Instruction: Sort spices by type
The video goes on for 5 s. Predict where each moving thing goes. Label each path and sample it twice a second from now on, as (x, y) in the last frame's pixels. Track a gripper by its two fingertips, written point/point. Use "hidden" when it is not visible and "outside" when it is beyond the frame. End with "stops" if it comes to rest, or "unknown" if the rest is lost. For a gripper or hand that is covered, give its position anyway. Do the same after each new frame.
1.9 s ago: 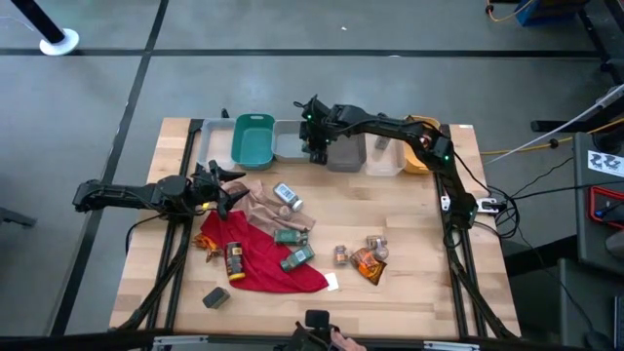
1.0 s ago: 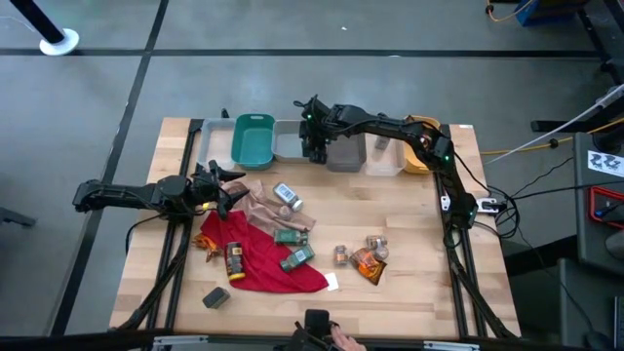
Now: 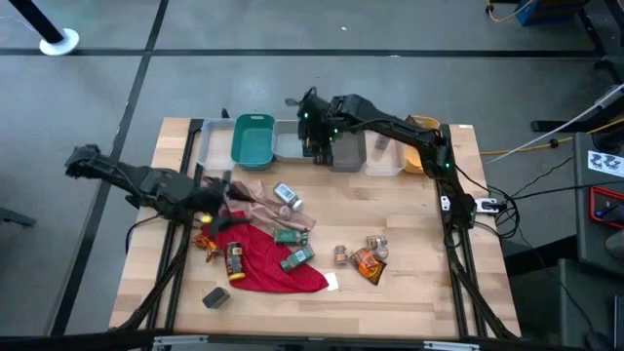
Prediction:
dark gray box: (215, 297) (215, 297) hidden hidden hidden hidden hidden hidden (288, 143) (285, 140) (281, 144)
robot's left gripper: (257, 205)/(254, 222) (244, 254)/(249, 269) (216, 286)/(226, 300) (211, 291)/(222, 305) (216, 290)/(224, 301) (226, 289)/(230, 296) (257, 253)/(261, 259) (284, 165)/(289, 168) (286, 142)/(291, 142) (281, 137)/(287, 136) (277, 140)/(283, 139)
robot's right gripper: (315, 150)/(316, 139) (329, 195)/(326, 182) (332, 204)/(328, 190) (334, 202)/(331, 189) (348, 193)/(344, 178) (381, 198)/(379, 184) (368, 210)/(368, 198) (359, 216)/(359, 204) (353, 218)/(353, 206) (351, 221)/(351, 209) (349, 220)/(349, 209)

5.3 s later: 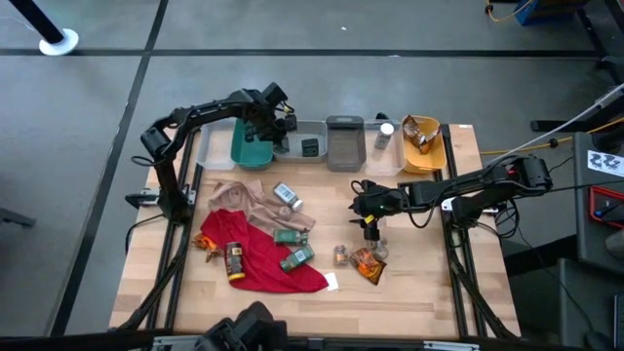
robot's left gripper: (277, 139)/(284, 137) (279, 135)/(286, 133) (280, 131)/(286, 131) (279, 133)/(286, 133) (279, 134)/(286, 135) (277, 134)/(287, 135) (280, 134)/(290, 137) (282, 127)/(291, 132) (297, 168)/(297, 179) (295, 181)/(291, 193) (292, 184)/(287, 194)

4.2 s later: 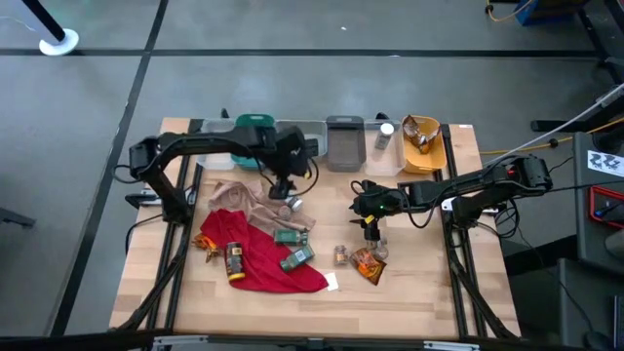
white-capped spice bottle: (288, 196) (288, 196) (288, 196) (288, 196) (288, 196) (290, 195) (294, 193) (307, 192) (314, 195) (319, 199) (326, 201)
robot's left gripper: (299, 176)/(296, 188) (294, 183)/(290, 194) (287, 185)/(282, 195) (287, 185)/(281, 195) (285, 187)/(279, 197) (286, 189)/(282, 199) (292, 189)/(289, 199) (315, 187)/(315, 197) (317, 193)/(316, 204) (319, 197)/(317, 208) (327, 203)/(325, 214)
robot's right gripper: (350, 221)/(350, 209) (350, 221)/(350, 209) (350, 221)/(350, 209) (350, 221)/(350, 209) (350, 221)/(350, 209) (349, 220)/(349, 209) (339, 216)/(340, 204) (338, 207)/(340, 195) stops

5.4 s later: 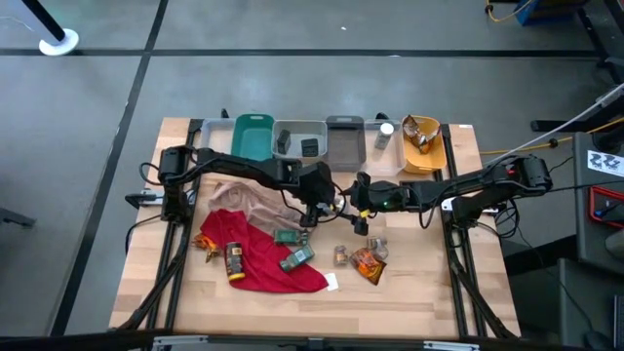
white-capped spice bottle: (331, 202) (339, 202) (352, 199) (364, 197) (365, 197) (365, 194) (365, 195) (365, 198) (367, 204) stops
robot's left gripper: (331, 204)/(328, 215) (334, 203)/(332, 214) (357, 193)/(356, 205) (368, 194)/(366, 208) (370, 194)/(368, 207) (367, 194)/(366, 207) (365, 188)/(366, 203) (357, 191)/(357, 208) (361, 187)/(361, 204) (370, 184)/(370, 201) (373, 191)/(372, 207)
robot's right gripper: (337, 213)/(339, 195) (353, 208)/(354, 189) (375, 195)/(380, 176) (371, 207)/(370, 187) (367, 206)/(366, 186) (358, 201)/(359, 187) (358, 201)/(359, 187) (359, 208)/(360, 196) (363, 212)/(364, 200) stops

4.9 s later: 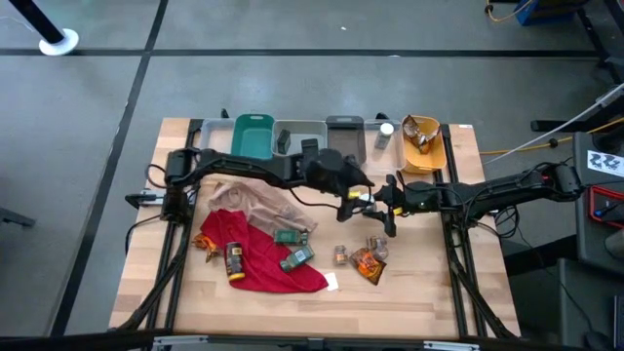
white-capped spice bottle: (367, 204) (366, 205) (365, 206) (366, 206) (364, 203) (353, 174) (322, 132) (285, 109) (267, 110) (264, 123) (265, 125)
robot's left gripper: (374, 187)/(374, 204) (371, 194)/(370, 210) (371, 199)/(370, 215) (370, 199)/(369, 210) (369, 195)/(367, 206) (361, 178)/(360, 189) (330, 121)/(331, 131) (281, 96)/(287, 103) (264, 102)/(270, 109) (263, 115)/(269, 121) (264, 119)/(270, 125)
robot's right gripper: (362, 213)/(363, 201) (363, 214)/(364, 202) (363, 216)/(364, 205) (363, 216)/(364, 204) (363, 215)/(364, 202) (360, 206)/(364, 189) (358, 185)/(365, 169) (360, 175)/(367, 161) (362, 179)/(369, 165) stops

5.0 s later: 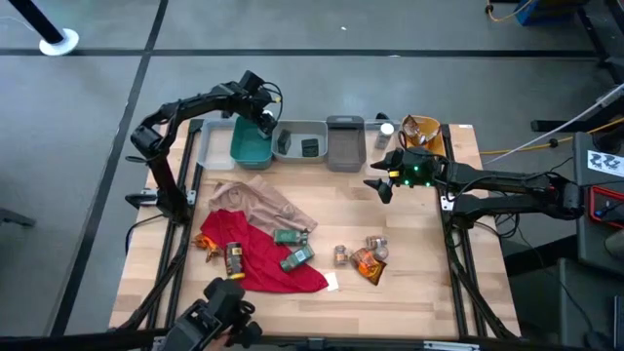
robot's left gripper: (264, 119)/(270, 125) (259, 123)/(269, 132) (256, 110)/(267, 119) (267, 130)/(273, 143) (281, 171)/(281, 187) (286, 196)/(282, 213) (291, 199)/(286, 215) (293, 202)/(290, 211) (304, 195)/(301, 203) (330, 163)/(328, 173) (343, 132)/(343, 142)

